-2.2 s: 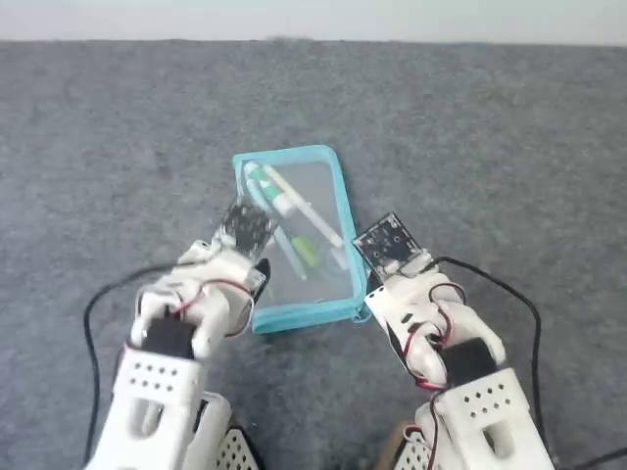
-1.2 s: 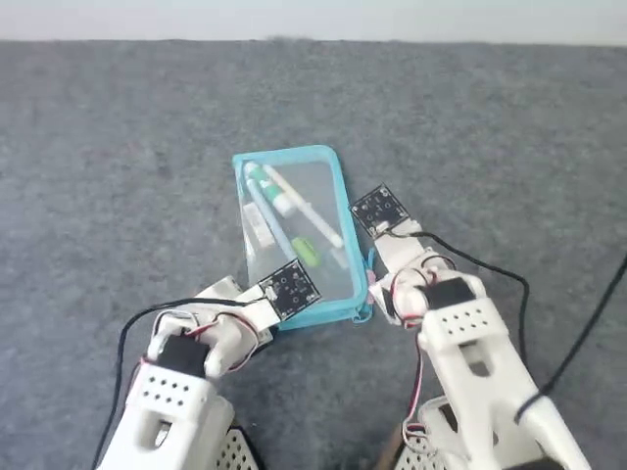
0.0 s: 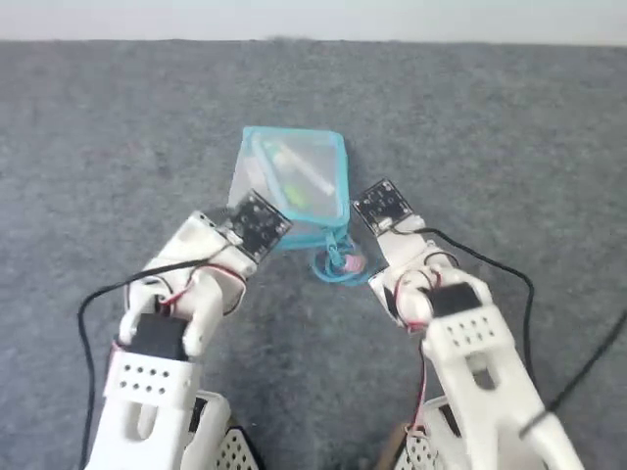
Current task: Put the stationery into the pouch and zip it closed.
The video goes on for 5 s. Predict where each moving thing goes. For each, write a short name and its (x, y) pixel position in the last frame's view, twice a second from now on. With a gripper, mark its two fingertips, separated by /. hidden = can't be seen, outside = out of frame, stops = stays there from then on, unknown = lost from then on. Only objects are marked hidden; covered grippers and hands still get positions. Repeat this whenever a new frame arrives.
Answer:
blue mesh zipper pouch: (288, 192) (273, 197) (263, 192) (263, 191) (266, 193) (267, 203) (274, 209) (282, 208) stops
white pen: (306, 169) (294, 180) hidden hidden hidden hidden hidden hidden hidden hidden hidden
left gripper: (241, 238)/(248, 243) (220, 226)/(226, 230) (210, 218)/(216, 221) (210, 217)/(216, 220) (205, 213)/(220, 216) (179, 202)/(235, 203) (168, 203)/(237, 205) (182, 208)/(254, 216) (204, 216)/(274, 230) (219, 226)/(281, 242) (218, 223)/(267, 235)
right gripper: (370, 269)/(378, 263) (358, 277)/(365, 271) (318, 285)/(327, 278) (310, 254)/(319, 247) (318, 229)/(326, 223) (331, 218)/(338, 212) (339, 203)/(346, 197) (346, 193)/(353, 187) stops

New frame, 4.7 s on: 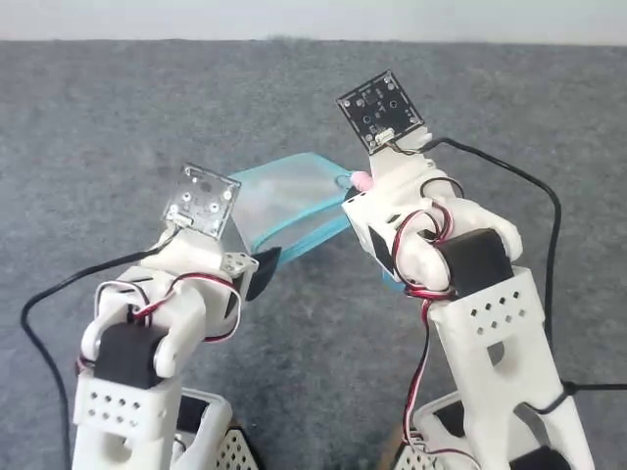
blue mesh zipper pouch: (286, 208) (279, 204) (272, 204) (266, 204) (260, 205) (266, 220) (268, 222) (270, 224) (270, 223) (281, 184) (289, 158)
left gripper: (223, 230)/(281, 247) (214, 218)/(258, 226) (210, 215)/(242, 221) (208, 215)/(228, 218) (206, 214)/(214, 216) (218, 232)/(224, 235) (220, 234)/(227, 237) (219, 234)/(228, 237) (207, 226)/(247, 230) (190, 220)/(254, 229) (236, 214)/(295, 234)
right gripper: (348, 191)/(355, 185) (350, 197)/(357, 191) (338, 210)/(355, 193) (322, 225)/(353, 194) (306, 241)/(350, 195) (299, 247)/(341, 185) (298, 251)/(329, 186) (294, 240)/(305, 224) (300, 232)/(307, 223) (320, 203)/(326, 196) (324, 186)/(331, 179)

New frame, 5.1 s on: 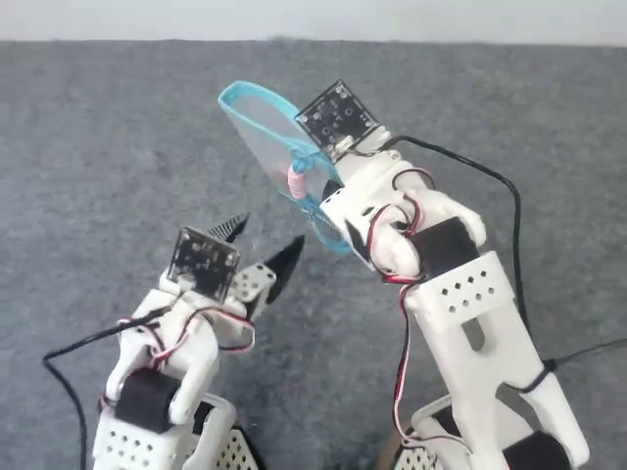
blue mesh zipper pouch: (290, 154) (276, 176) (269, 183) (262, 190) (257, 196) (257, 195) (257, 194) (253, 194) (254, 197) (253, 198) (262, 197)
left gripper: (249, 212)/(305, 235) (238, 198)/(295, 218) (238, 205)/(278, 221) (238, 212)/(261, 224) (238, 218)/(248, 226) (237, 218)/(247, 226) (236, 218)/(246, 226) (232, 220)/(242, 227) (212, 209)/(221, 216) (175, 201)/(187, 206) (147, 197)/(159, 201)
right gripper: (324, 183)/(331, 176) (298, 214)/(305, 207) (295, 224)/(308, 209) (292, 234)/(312, 212) (287, 243)/(313, 212) (275, 250)/(303, 207) (263, 257)/(294, 202) (258, 241)/(268, 228) (259, 245)/(266, 236) (258, 249)/(266, 240) (276, 242)/(284, 234)

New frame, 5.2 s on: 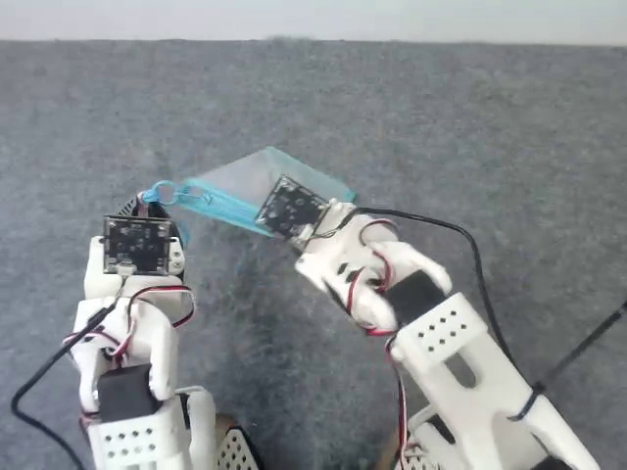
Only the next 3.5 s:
blue mesh zipper pouch: (269, 197) (312, 183) (297, 195) (281, 206) (265, 217) stops
left gripper: (139, 196)/(151, 200) (184, 207)/(196, 209) (188, 208)/(213, 211) (193, 210)/(229, 214) (197, 211)/(246, 217) (183, 236)/(231, 239) (132, 277)/(175, 277) (114, 290)/(153, 287)
right gripper: (288, 237)/(296, 229) (344, 226)/(351, 219) (365, 244)/(373, 237) (386, 261)/(395, 255) (408, 279)/(416, 273) (426, 294)/(434, 290) (432, 292)/(440, 288) (433, 291)/(441, 287)

